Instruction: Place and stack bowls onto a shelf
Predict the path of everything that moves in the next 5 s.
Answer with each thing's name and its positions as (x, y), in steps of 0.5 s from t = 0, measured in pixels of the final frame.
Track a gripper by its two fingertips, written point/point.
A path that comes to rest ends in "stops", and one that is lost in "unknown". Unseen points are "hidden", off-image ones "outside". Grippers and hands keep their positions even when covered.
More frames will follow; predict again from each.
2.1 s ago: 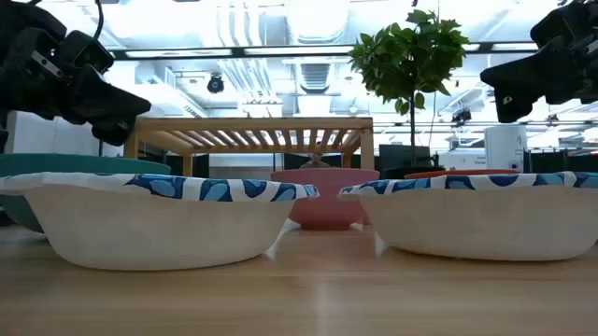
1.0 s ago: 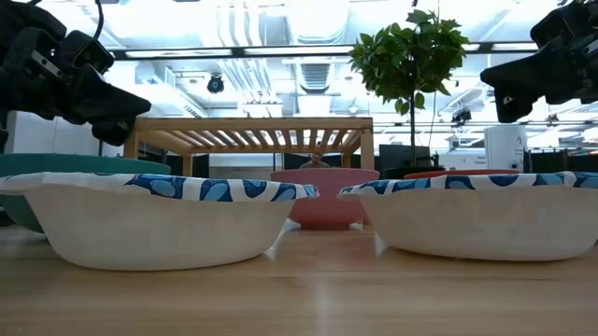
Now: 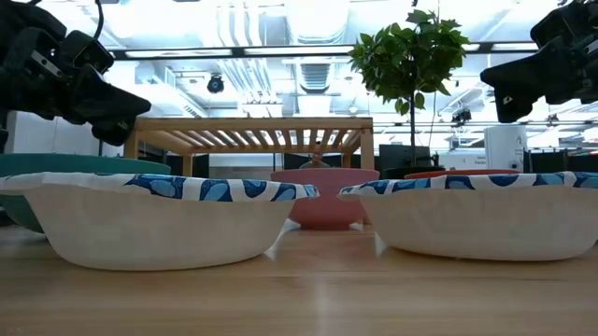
robot's left gripper: (146, 107)/(146, 107) (146, 107)/(146, 107) (146, 107)/(146, 107) (146, 107)/(146, 107) (152, 69)/(152, 69) (150, 29)/(150, 29) outside outside (167, 10)/(167, 10) outside outside
robot's right gripper: (485, 91)/(485, 91) (485, 91)/(485, 91) (485, 91)/(485, 91) (485, 91)/(485, 91) (485, 91)/(485, 91) (478, 30)/(477, 30) (466, 16)/(466, 16) (416, 29)/(416, 29) (413, 65)/(413, 65) (396, 78)/(396, 78) (351, 103)/(351, 103)

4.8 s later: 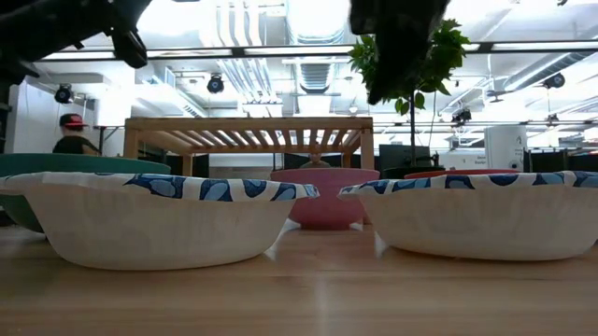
pink bowl: (325, 198) (325, 198) (325, 198) (325, 198) (325, 198) (325, 198) (325, 198) (325, 198) (298, 139) (252, 45) (276, 39)
robot's left gripper: outside (167, 6)/(167, 6) (172, 27)/(172, 27) (172, 24)/(172, 24) (172, 24)/(172, 24) (173, 26)/(173, 26) (174, 27)/(174, 27) (172, 22)/(172, 22) (171, 8)/(171, 8) (165, 1)/(165, 1) outside
robot's right gripper: (369, 101)/(369, 101) (334, 109)/(334, 109) (322, 120)/(322, 120) (286, 97)/(289, 102) (303, 107)/(306, 116) (285, 115)/(289, 123) (307, 138)/(309, 141) (322, 186)/(323, 182) (320, 166)/(320, 166) outside (277, 10)/(277, 10)

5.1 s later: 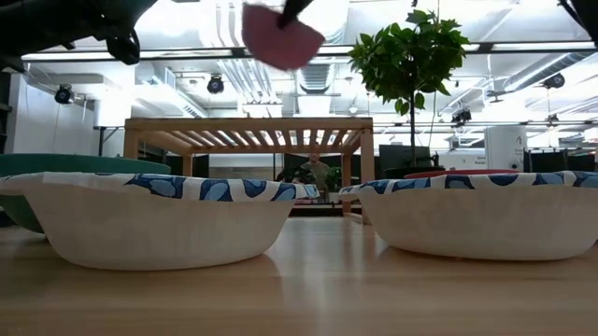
pink bowl: (281, 37) (302, 99) (305, 105) stops
robot's left gripper: outside outside outside outside outside (164, 0)/(164, 0) (173, 7)/(173, 7) (225, 2)/(225, 2) (248, 118)/(248, 118) (236, 156)/(234, 153) (240, 194)/(229, 192)
robot's right gripper: (284, 30)/(284, 30) (301, 91)/(301, 91) (304, 98)/(304, 97) (304, 98)/(304, 96) (306, 63)/(308, 63) outside outside outside outside/(425, 2) outside outside

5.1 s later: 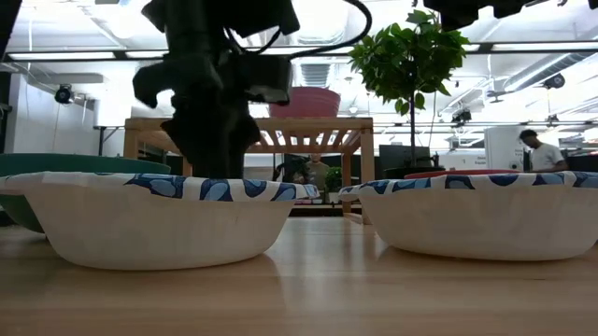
blue-patterned paper bowl: (155, 220) (164, 216) (173, 177) (221, 63) (208, 75) (213, 109) (214, 112) (211, 116) stops
robot's left gripper: (237, 201)/(226, 199) (238, 202)/(237, 202) (235, 110)/(235, 110) (185, 35)/(185, 35) (181, 73)/(181, 73) (191, 101)/(191, 101) (186, 107)/(192, 105) (193, 92)/(201, 87) (218, 73)/(222, 66) (224, 2)/outside (224, 32)/(221, 22)
robot's right gripper: outside outside outside outside outside outside outside/(427, 0) outside/(425, 2) outside/(425, 3) (407, 39)/(404, 46) (427, 87)/(427, 92)

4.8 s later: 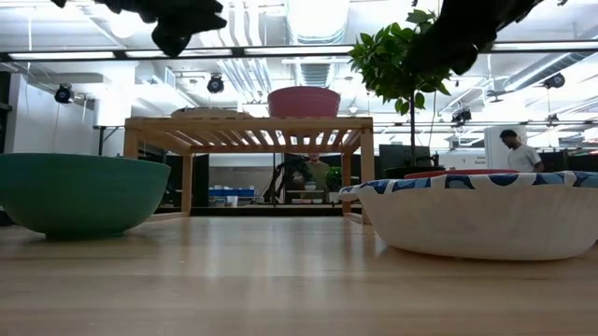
red bowl: (462, 199) (462, 199) (462, 199) (462, 199) (462, 198) (443, 149) (299, 15) (296, 19) (306, 68) (299, 90) (299, 90)
robot's left gripper: (223, 23)/(220, 12) (222, 37)/(220, 28) (220, 45)/(218, 35) stops
robot's right gripper: (409, 63)/(407, 70) (454, 111)/(458, 115) (446, 149)/(451, 149) (441, 185)/(444, 182) (442, 181)/(442, 181) (432, 121)/(432, 122) outside (299, 6)/(299, 6) (312, 63)/(312, 63) (310, 75)/(308, 74) (312, 61)/(310, 59)

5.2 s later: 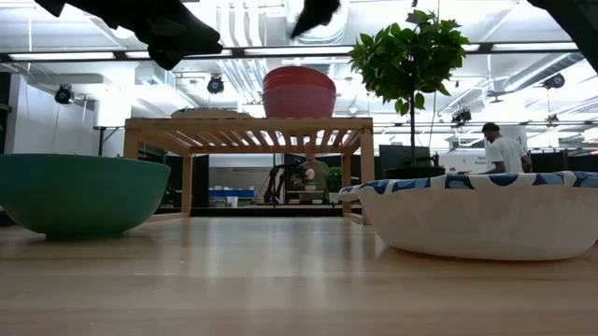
green bowl: (80, 194) (80, 194) (80, 194) (80, 194) (80, 194) (80, 194) (80, 194) (80, 194) (80, 194) (80, 194) (96, 194)
robot's left gripper: (219, 47)/(217, 38) (219, 47)/(216, 38) (219, 48)/(216, 39) (219, 48)/(216, 39) (219, 48)/(216, 39) (216, 52)/(214, 41) (216, 71)/(215, 60) (130, 122)/(131, 118) (103, 152)/(108, 153) (110, 176)/(114, 179) (123, 197)/(124, 198)
robot's right gripper: (288, 32)/(288, 34) (243, 43)/(243, 43) (242, 65)/(242, 65) (242, 66)/(242, 66) (245, 70)/(245, 70) (290, 2)/(290, 2) (383, 3)/(383, 3) (392, 24)/(392, 24) (394, 28)/(394, 28) stops

